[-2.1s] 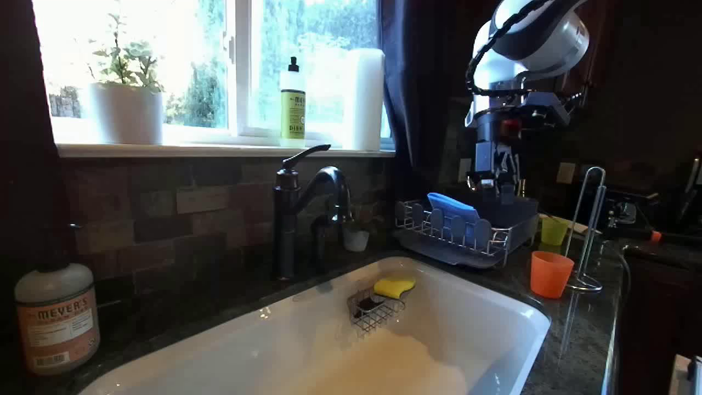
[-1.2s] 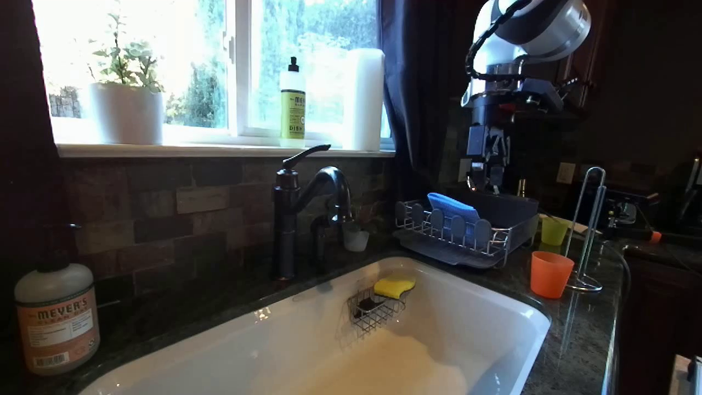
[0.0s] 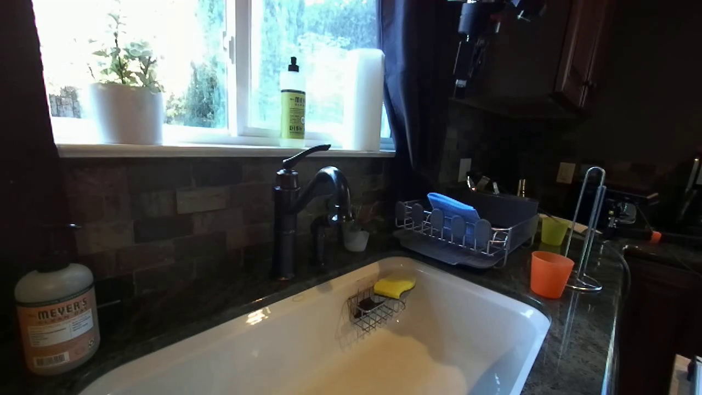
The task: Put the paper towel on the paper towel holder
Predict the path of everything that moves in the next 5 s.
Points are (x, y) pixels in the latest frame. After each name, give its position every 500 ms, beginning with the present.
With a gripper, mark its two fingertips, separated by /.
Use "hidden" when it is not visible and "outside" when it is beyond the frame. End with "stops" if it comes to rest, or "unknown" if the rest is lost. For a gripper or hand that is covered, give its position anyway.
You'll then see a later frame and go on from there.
white paper towel roll: (363, 99) (363, 99) (363, 99) (363, 99) (363, 99) (363, 99) (363, 99) (363, 99) (363, 99) (363, 97) (366, 83)
robot gripper: (460, 87)/(473, 83) (448, 55)/(446, 61) (419, 24)/(415, 33) (399, 17)/(396, 25) (382, 30)/(381, 37) (368, 42)/(369, 46) (364, 49)/(369, 49) (362, 55)/(370, 51) (359, 58)/(370, 52) (360, 56)/(368, 51) (364, 38)/(370, 34)

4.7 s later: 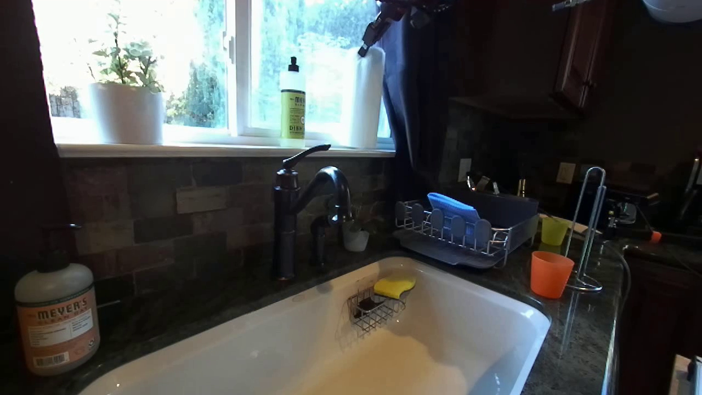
white paper towel roll: (363, 97) (367, 77) (371, 57) (410, 46) (481, 52) (555, 64) (580, 64) (599, 64) (600, 67) (601, 70) (599, 74)
robot gripper: (361, 55)/(367, 50) (366, 29)/(372, 25) (371, 3)/(376, 0) outside outside outside outside outside outside outside (592, 16)/(599, 11)

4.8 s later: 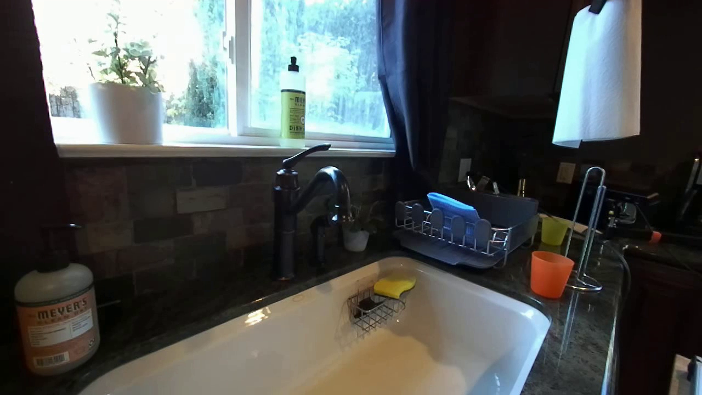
white paper towel roll: (601, 71) (596, 79) (591, 86) (587, 93) (591, 97) (593, 101) (590, 106) (587, 112) (590, 123) (592, 130) (593, 143)
robot gripper: (593, 12)/(600, 8) (590, 21)/(597, 16) (586, 29)/(593, 25) (583, 38)/(590, 33) (586, 41)/(594, 37) (589, 45)/(596, 41) (586, 51)/(594, 46) (584, 57)/(591, 52) (584, 68)/(593, 64) (586, 76)/(594, 71) (582, 80)/(592, 77)

